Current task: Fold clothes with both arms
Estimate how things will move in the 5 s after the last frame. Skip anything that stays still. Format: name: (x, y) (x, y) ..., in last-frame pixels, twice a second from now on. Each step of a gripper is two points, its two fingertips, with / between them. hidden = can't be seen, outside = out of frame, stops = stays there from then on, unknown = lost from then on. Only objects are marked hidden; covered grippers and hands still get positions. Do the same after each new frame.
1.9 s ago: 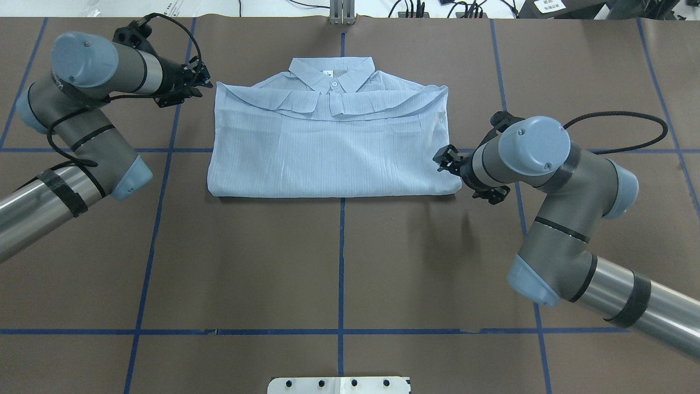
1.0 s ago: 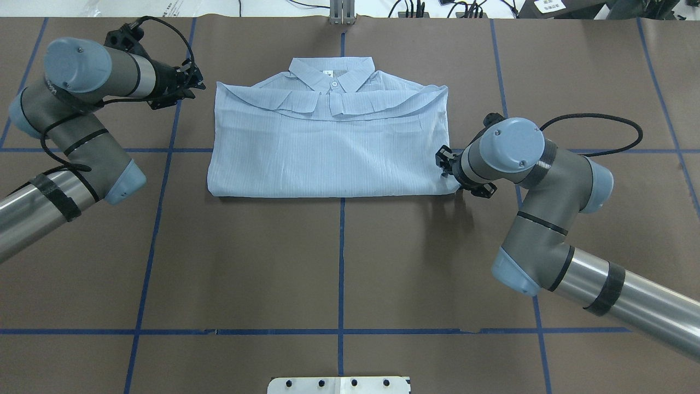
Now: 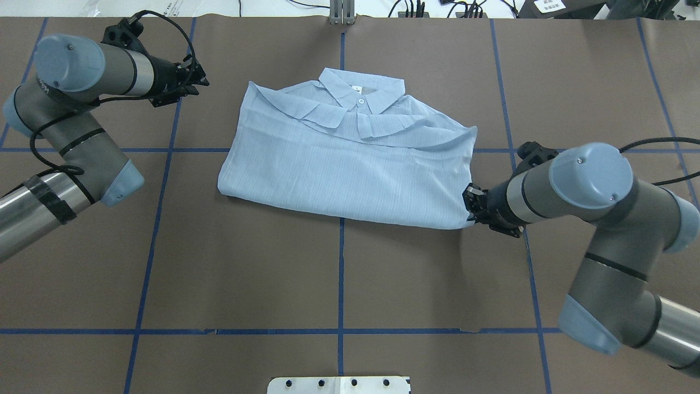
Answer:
light blue collared shirt: (349, 155) (379, 211) (409, 266) (424, 293) (424, 293) (424, 293) (420, 290) (400, 274) (380, 256) (358, 228) (343, 209)
robot's left gripper: (198, 91)/(208, 83) (201, 108)/(211, 99) (223, 148)/(234, 136) (254, 214)/(266, 198) (274, 258)/(291, 240) (281, 262)/(298, 245) (287, 258)/(294, 251) (282, 231)/(283, 231) (275, 139)/(275, 139) (272, 101)/(272, 101) (273, 97)/(273, 97)
robot's right gripper: (470, 218)/(471, 218) (483, 327)/(483, 327) outside (474, 386)/outside (451, 240)/(492, 272) (461, 206)/(499, 237) (462, 204)/(500, 235) (462, 205)/(500, 235) (461, 207)/(499, 237) (448, 210)/(486, 239) (427, 213)/(465, 239)

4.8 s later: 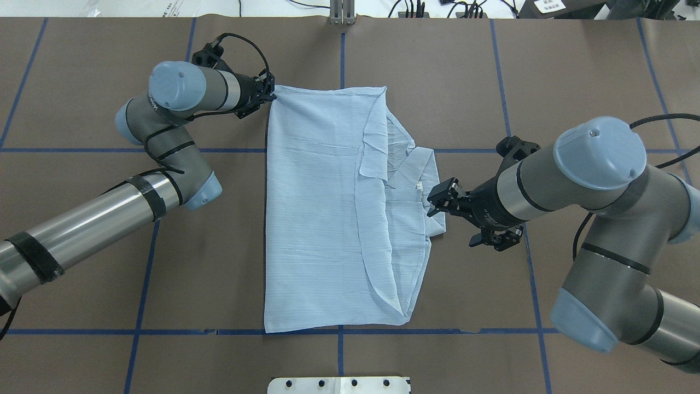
robot's left gripper: (274, 97)/(274, 97) (264, 98)/(275, 88) (228, 109)/(243, 99) (173, 115)/(189, 110) (114, 118)/(131, 116) (97, 121)/(115, 119) (97, 120)/(114, 119) (97, 120)/(114, 118) stops
robot's right gripper: (432, 213)/(470, 240) (414, 213)/(453, 236) (398, 240)/(441, 250) (379, 287)/(422, 277) (370, 298)/(407, 274) (373, 295)/(406, 267) (375, 294)/(407, 267) (380, 287)/(411, 260) (415, 282)/(446, 254) (457, 288)/(490, 259) (434, 294)/(474, 274)

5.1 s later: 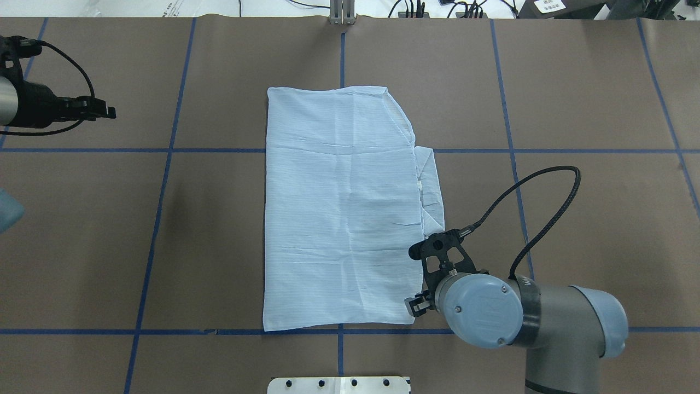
robot's left gripper: (97, 116)/(116, 113) (96, 117)/(115, 115) (97, 118)/(117, 116) (97, 117)/(117, 114) (97, 117)/(117, 115) (97, 117)/(117, 115) (97, 117)/(118, 114) (97, 117)/(118, 114) (97, 117)/(118, 114) (98, 118)/(119, 114) (121, 131)/(140, 123)
robot's right gripper: (421, 298)/(463, 282) (386, 306)/(431, 319) (382, 294)/(413, 326) (385, 289)/(409, 323) (386, 290)/(410, 323) (387, 293)/(411, 325) (388, 297)/(410, 328) (388, 300)/(410, 329) (392, 308)/(404, 324) (397, 314)/(398, 315) (397, 311)/(397, 311)

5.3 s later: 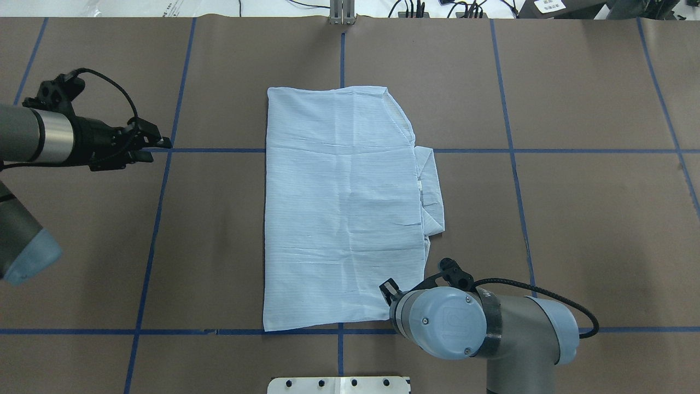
light blue collared shirt: (343, 209) (343, 209) (343, 209) (343, 209) (343, 209) (343, 209) (343, 209) (344, 208) (345, 202) (345, 178) (345, 160)
robot's left gripper: (156, 160)/(173, 147) (212, 253)/(227, 233) (251, 320)/(265, 299) (261, 334)/(276, 314) (261, 335)/(275, 318) (261, 336)/(274, 319) (265, 334)/(275, 322) (273, 325)/(274, 324) (278, 301)/(278, 301) (281, 226)/(281, 226) (267, 148)/(267, 148)
robot's right gripper: (398, 311)/(398, 311) (399, 309)/(399, 310) (398, 309)/(399, 309) (399, 309)/(399, 309) (399, 309)/(399, 309) (399, 309)/(400, 309) (399, 311)/(400, 311) (399, 311)/(399, 311) (401, 298)/(401, 298) (400, 232)/(400, 232) (386, 155)/(386, 155)

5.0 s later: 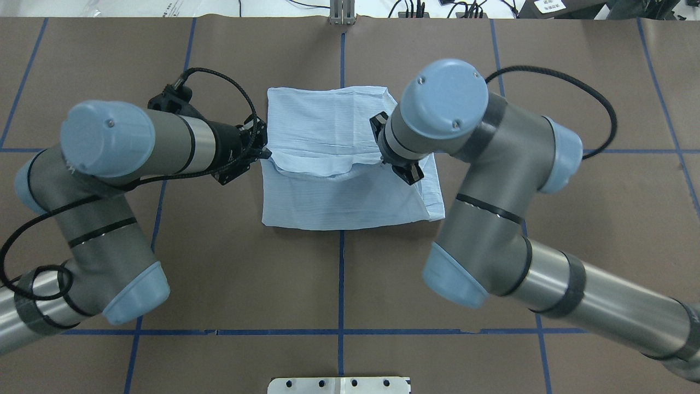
light blue collared shirt: (345, 161) (345, 150) (343, 143) stops
robot's left gripper: (267, 151)/(267, 151) (267, 100)/(267, 100) (276, 80)/(276, 80) (274, 81)/(274, 81) (272, 82)/(272, 81) (253, 76)/(267, 62) (180, 64)/(198, 57) (76, 45)/(97, 45) outside/(28, 43) outside outside
robot's right gripper: (387, 158)/(387, 158) (374, 102)/(374, 102) (374, 84)/(375, 85) (378, 84)/(378, 85) (370, 74)/(378, 83) (368, 60)/(387, 80) (403, 44)/(432, 65) (498, 38)/(537, 51) (597, 31)/(641, 36) (684, 62)/outside outside

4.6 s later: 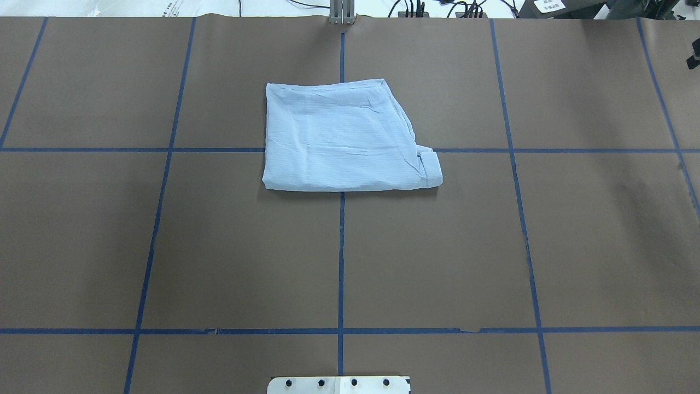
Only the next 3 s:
robot's right gripper: (692, 66)/outside outside outside outside outside outside outside

